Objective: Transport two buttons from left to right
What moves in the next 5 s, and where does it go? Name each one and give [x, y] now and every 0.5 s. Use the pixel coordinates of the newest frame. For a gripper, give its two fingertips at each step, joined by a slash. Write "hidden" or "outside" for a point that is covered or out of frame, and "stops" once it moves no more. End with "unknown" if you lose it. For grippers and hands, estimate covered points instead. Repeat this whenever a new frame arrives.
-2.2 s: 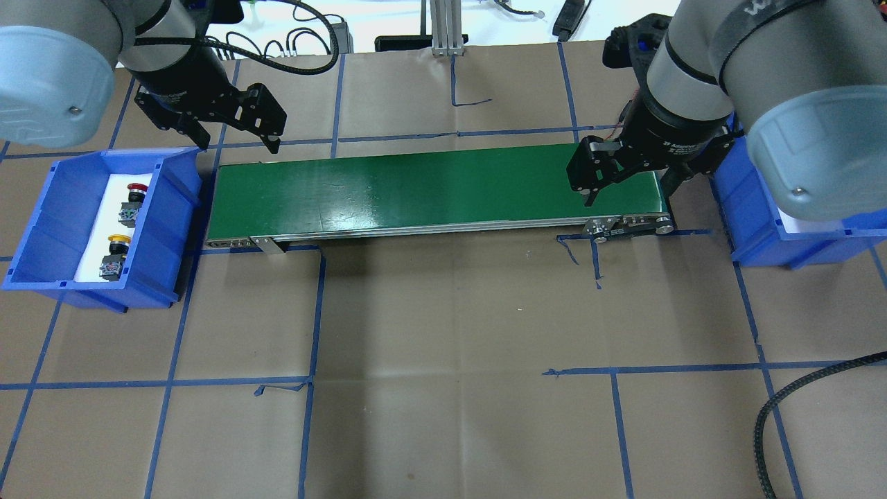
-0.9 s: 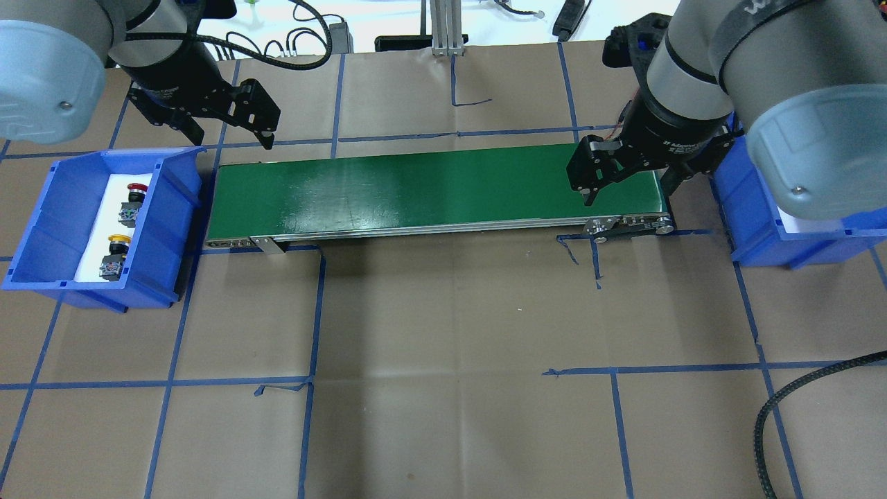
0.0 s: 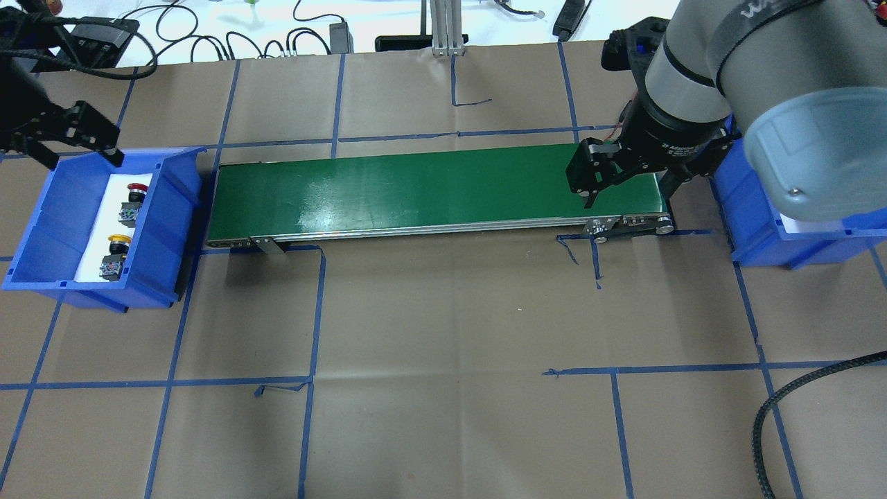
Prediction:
yellow-capped push button: [115, 258] [115, 258] [115, 258] [115, 258] [115, 258] [115, 258] [115, 258] [101, 251] [71, 236] [107, 200] [144, 164]
robot's left gripper: [56, 165]/[117, 162] outside/[32, 201] [8, 209]/[62, 202] [60, 224]/[109, 220] [88, 237]/[133, 236] [96, 247]/[141, 247] [101, 248]/[139, 247] [113, 249]/[129, 248] [74, 225]/[91, 224] [64, 194]/[82, 194] [136, 150]/[155, 150]

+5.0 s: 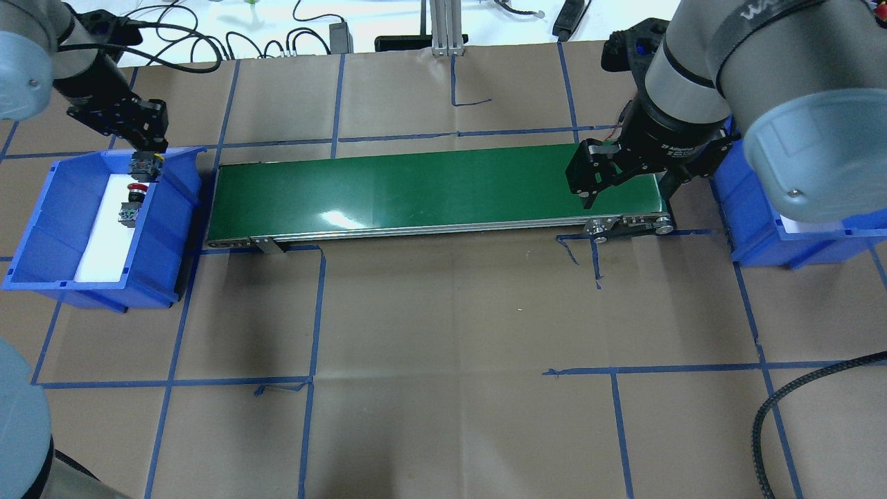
yellow-capped push button: [147, 161] [214, 165] [260, 176] [271, 185] [282, 187] [294, 186] [305, 185] [316, 184] [328, 184] [340, 183] [352, 182]
robot's left gripper: [144, 149]/[163, 149] [216, 151]/[234, 150] [254, 167]/[272, 167] [258, 178]/[280, 177] [231, 161]/[280, 158] [197, 137]/[253, 135] [130, 139]/[185, 139] [55, 166]/[109, 166] [46, 183]/[97, 181] [67, 190]/[115, 189] [99, 196]/[144, 196]

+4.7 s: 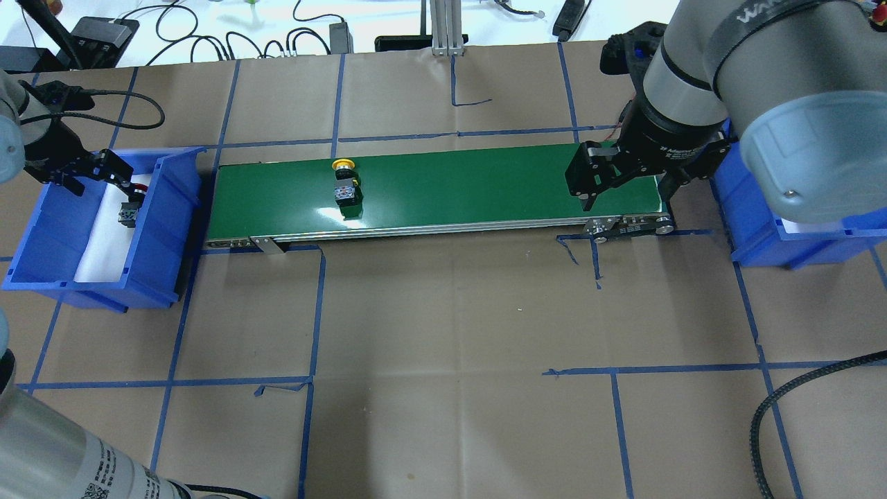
yellow-capped push button: [346, 183] [358, 182] [369, 182] [380, 180] [392, 179] [404, 179] [415, 177] [426, 177] [437, 176] [450, 176] [461, 174]
red-capped push button: [133, 204] [133, 204] [133, 204] [132, 203] [111, 191] [63, 161] [79, 154] [158, 145] [227, 145] [248, 160] [255, 175]
robot's left gripper: [83, 192]/[130, 191] [110, 201]/[155, 201] [115, 207]/[158, 206] [126, 211]/[147, 211] [106, 199]/[127, 198] [57, 168]/[80, 168] [66, 160]/[91, 159] [154, 144]/[178, 143] [219, 148]/[244, 147] [241, 162]/[264, 161] [248, 183]/[270, 182]
robot's right gripper: [587, 203]/[658, 195] [587, 203]/[658, 195] [587, 202]/[659, 194] [587, 202]/[659, 194] [587, 202]/[658, 194] [587, 202]/[658, 194] [587, 202]/[658, 194] [584, 182]/[655, 174] [581, 171]/[652, 164] [573, 168]/[640, 161] [566, 175]/[629, 168]

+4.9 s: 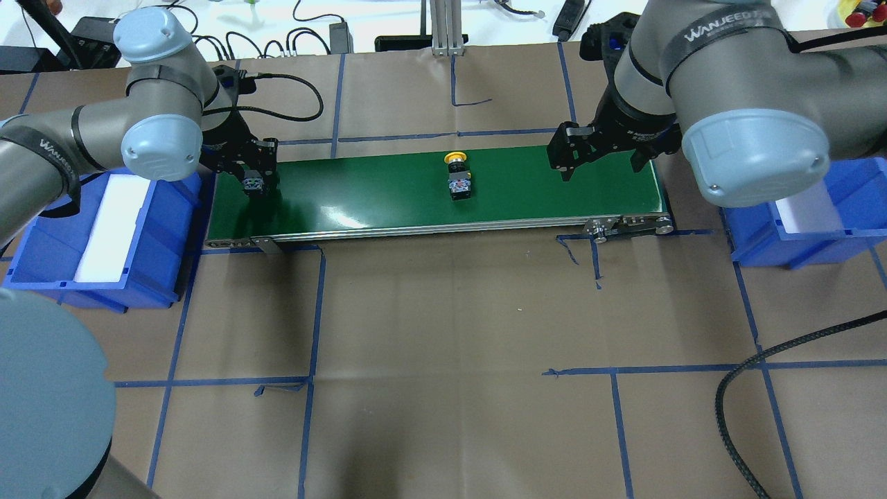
yellow-capped push button: [459, 175] [469, 173] [481, 173] [494, 172] [506, 172] [517, 172] [529, 170] [539, 169] [549, 167] [569, 164] [672, 159]
red-capped push button: [255, 173] [255, 183] [260, 187] [273, 187] [285, 187] [295, 187] [307, 186] [317, 185] [328, 185] [338, 184] [349, 183]
robot's left gripper: [247, 179]/[269, 178] [249, 193]/[270, 191] [248, 194]/[271, 192] [225, 181]/[274, 177] [198, 171]/[254, 167] [191, 173]/[253, 169] [200, 179]/[264, 174] [202, 180]/[266, 175] stops
robot's right gripper: [567, 173]/[631, 166] [558, 161]/[620, 157] [548, 157]/[608, 156] [539, 158]/[597, 157] [535, 160]/[589, 160] [532, 167]/[585, 166] [530, 169]/[581, 169] [527, 176]/[577, 176] [533, 182]/[566, 181] [553, 171]/[575, 170] [676, 113]/[702, 112]

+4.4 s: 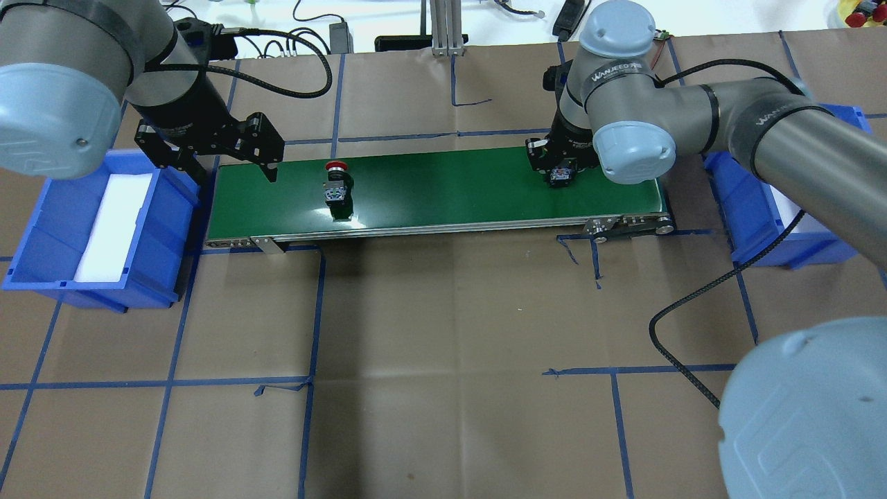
yellow-capped push button: [559, 165] [662, 159] [765, 154] [827, 167] [806, 195] [793, 205] stops
red-capped push button: [337, 184] [348, 183] [359, 182] [368, 182] [379, 181] [389, 180] [399, 179] [409, 179] [419, 178] [429, 178] [439, 177]
robot's right gripper: [549, 174]/[571, 174] [658, 118]/[684, 116] [808, 129]/[835, 126] [818, 183]/[843, 182] [793, 212]/[814, 211] [785, 218]/[807, 217] [785, 202]/[832, 199] [816, 146]/[875, 140] [750, 92]/[817, 88] [637, 94]/[703, 96] [608, 112]/[672, 114]

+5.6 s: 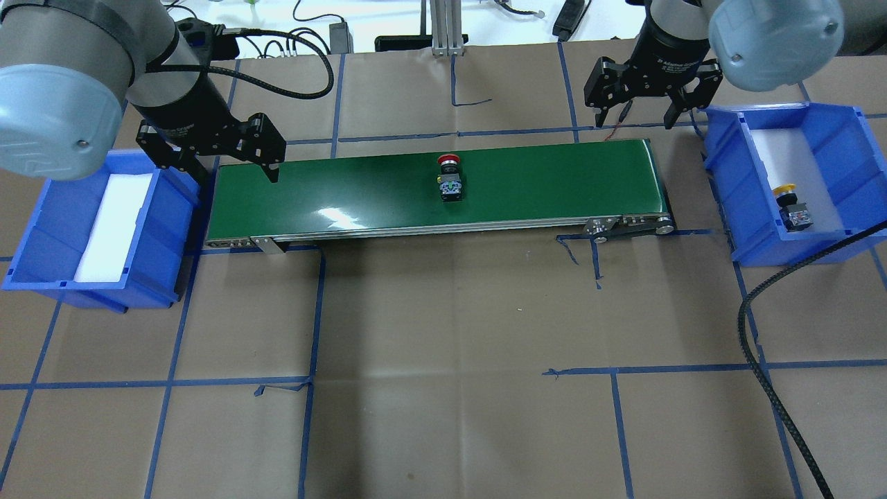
red-capped push button: [449, 176] [460, 176] [470, 175] [480, 174] [491, 173] [501, 173] [514, 172] [525, 172] [536, 171] [549, 171] [560, 169]
robot's right gripper: [601, 122]/[664, 124] [599, 130]/[661, 130] [581, 138]/[640, 135] [551, 138]/[604, 139] [546, 144]/[599, 145] [546, 145]/[599, 147] [544, 148]/[596, 150] [542, 150]/[593, 152] [541, 153]/[591, 155] [539, 156]/[588, 159] [540, 163]/[585, 165]

